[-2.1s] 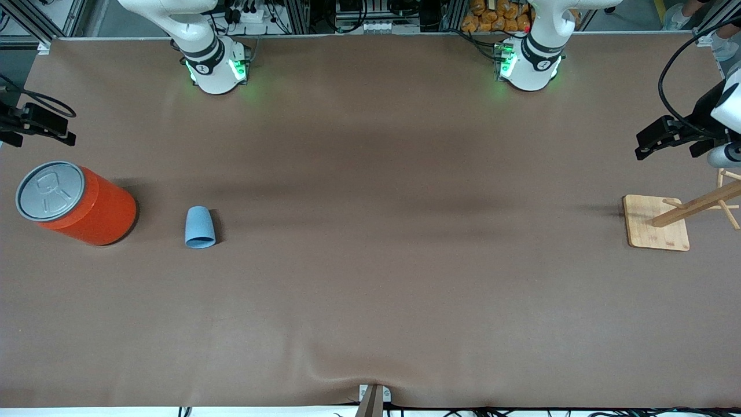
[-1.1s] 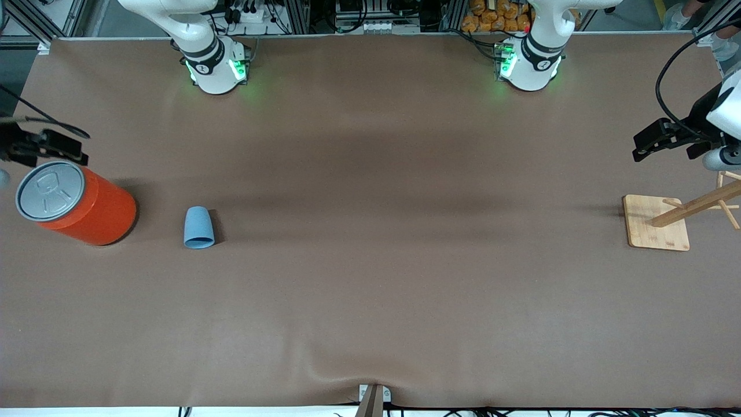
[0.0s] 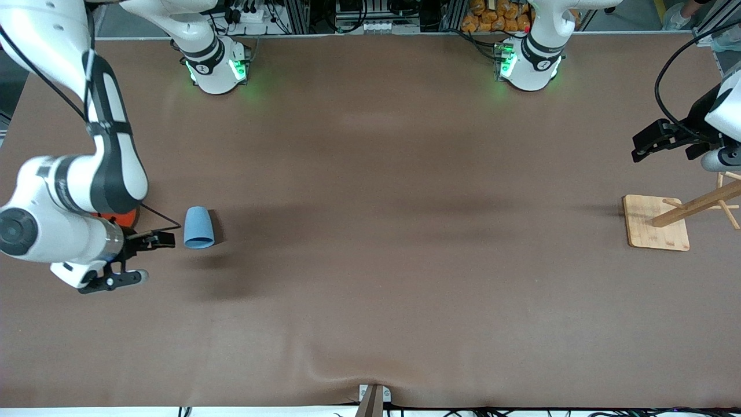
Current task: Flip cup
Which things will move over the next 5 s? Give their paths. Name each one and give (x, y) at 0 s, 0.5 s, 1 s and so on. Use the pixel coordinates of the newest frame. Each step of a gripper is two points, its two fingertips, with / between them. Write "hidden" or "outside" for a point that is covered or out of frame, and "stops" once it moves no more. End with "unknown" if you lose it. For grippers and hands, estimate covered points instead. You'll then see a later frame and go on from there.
light blue cup: (199, 227) (199, 227) (199, 227) (199, 227) (199, 227) (200, 227) (201, 228) (222, 229) (286, 223) (352, 216) (359, 219)
robot's right gripper: (135, 250)/(171, 243) (147, 256)/(179, 247) (167, 256)/(197, 247) (162, 250)/(193, 239) (174, 234)/(203, 223) (177, 235)/(204, 223) (189, 235)/(209, 223) (210, 237)/(227, 220) (268, 243)/(280, 219) (349, 227)/(352, 200) (364, 229)/(362, 205)

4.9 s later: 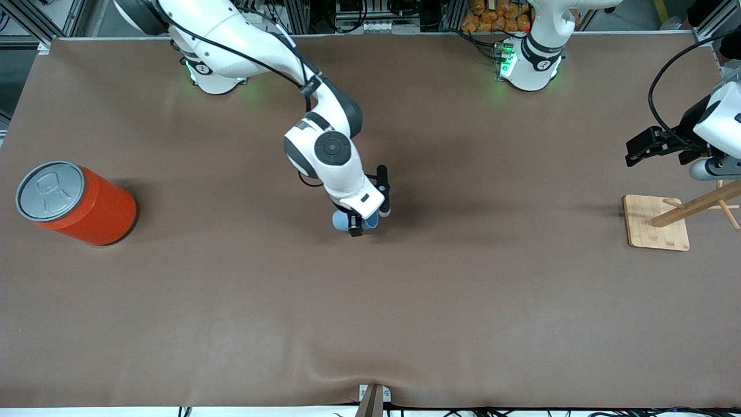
light blue cup: (354, 219) (374, 221) stops
robot's left gripper: (629, 163)/(678, 160) (628, 164)/(676, 162) (624, 165)/(672, 163) (582, 164)/(622, 167) (511, 198)/(537, 200) (450, 217)/(470, 220) (419, 225)/(429, 229) (389, 224)/(402, 227) (390, 226)/(402, 228) (384, 225)/(395, 225) (372, 225)/(383, 224)
robot's right gripper: (359, 230)/(358, 205) (368, 232)/(367, 204) (353, 240)/(358, 210) (255, 258)/(280, 228) (160, 248)/(196, 222) (71, 192)/(113, 175) (37, 145)/(84, 140) (23, 136)/(69, 135) (3, 132)/(54, 135) outside/(37, 144) outside/(46, 142)

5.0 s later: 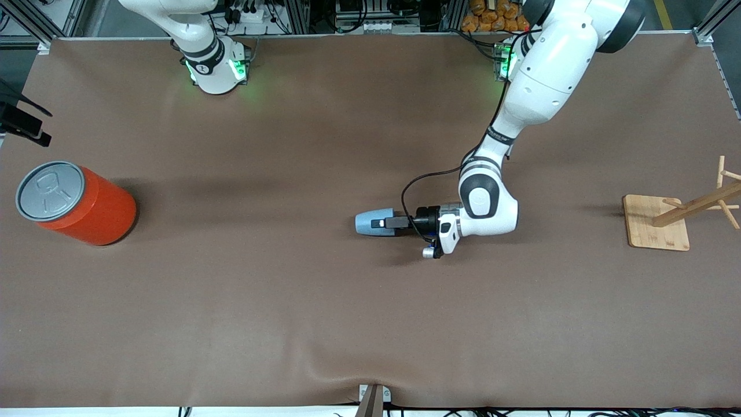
light blue cup: (375, 222) (373, 227) (367, 229) (396, 231) (469, 236) (549, 239) (543, 228) (544, 226) stops
robot's left gripper: (371, 224)/(382, 224) (369, 227)/(373, 227) (369, 231)/(369, 231) (390, 233)/(392, 233) (460, 231)/(462, 232) (541, 238)/(543, 239) (533, 229)/(534, 230) (539, 226)/(541, 226) (528, 225)/(549, 227) (535, 220)/(572, 224) (550, 211)/(592, 215)

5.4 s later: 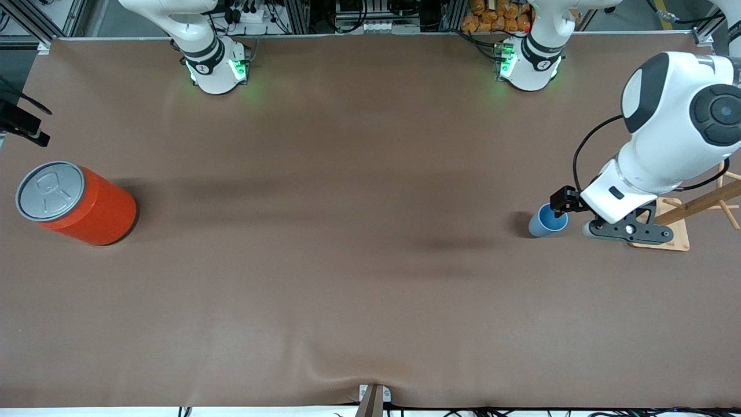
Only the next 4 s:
robot's left gripper: (557, 214)/(601, 218) (573, 193)/(620, 198) (614, 131)/(666, 134) (616, 143)/(667, 145) (629, 144)/(679, 147) stops

